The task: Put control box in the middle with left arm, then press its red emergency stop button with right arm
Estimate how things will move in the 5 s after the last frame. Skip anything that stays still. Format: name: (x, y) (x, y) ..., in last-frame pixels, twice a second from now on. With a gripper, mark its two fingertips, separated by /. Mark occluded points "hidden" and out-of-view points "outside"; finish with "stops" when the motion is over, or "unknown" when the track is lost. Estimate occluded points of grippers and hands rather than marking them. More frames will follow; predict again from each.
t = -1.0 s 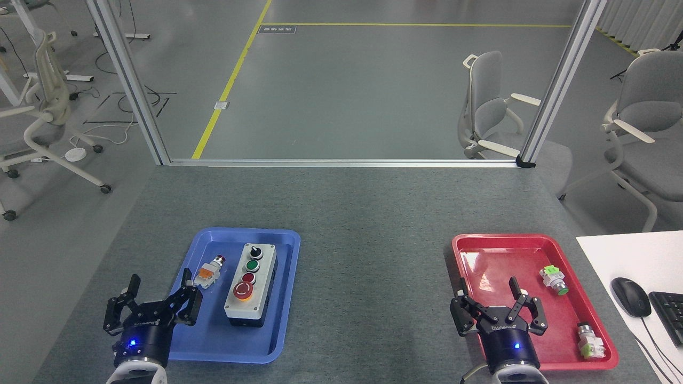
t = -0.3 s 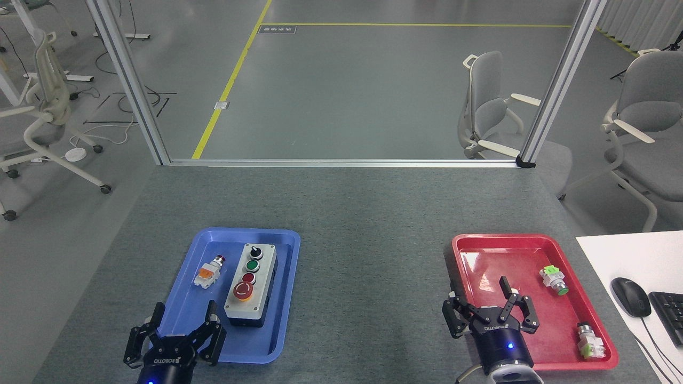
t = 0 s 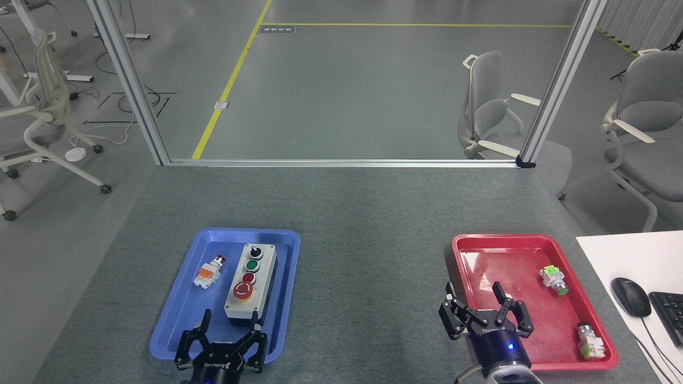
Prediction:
grey control box with buttons: (251, 284) (251, 284) (250, 282) (251, 278) (263, 259) (320, 256) (386, 288) (396, 300) (396, 301) (394, 307) (394, 307)
robot's left gripper: (205, 311)/(250, 311) (214, 303)/(256, 303) (214, 299)/(255, 299) (236, 290)/(257, 289) (248, 266)/(248, 266) (316, 261)/(316, 261) (379, 295)/(379, 295) (380, 300)/(399, 311) (371, 296)/(404, 316) (354, 295)/(391, 317) (263, 298)/(303, 314)
robot's right gripper: (492, 282)/(449, 283) (508, 277)/(464, 274) (505, 275)/(462, 272) (504, 274)/(460, 273) (504, 275)/(460, 273) (503, 274)/(459, 273) (500, 274)/(458, 272) (495, 273)/(459, 272) (480, 272)/(463, 272) (445, 278)/(445, 278) (399, 285)/(399, 285)

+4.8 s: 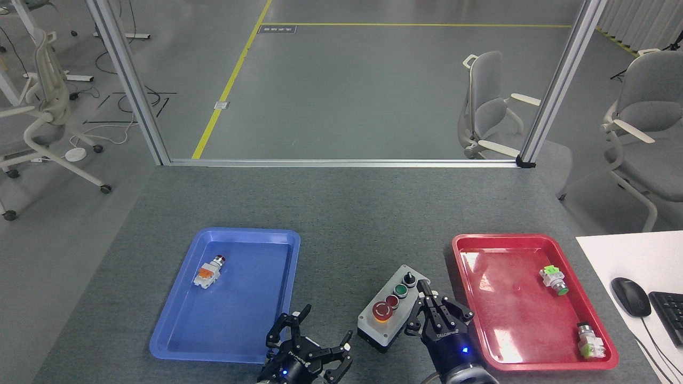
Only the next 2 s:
robot's left gripper: (307, 306)/(345, 328) (157, 273)/(201, 274) (122, 263)/(166, 255) stops
robot's right gripper: (417, 282)/(417, 282) (380, 296)/(380, 296) (379, 305)/(379, 305) (441, 275)/(409, 278) (499, 277)/(454, 278)

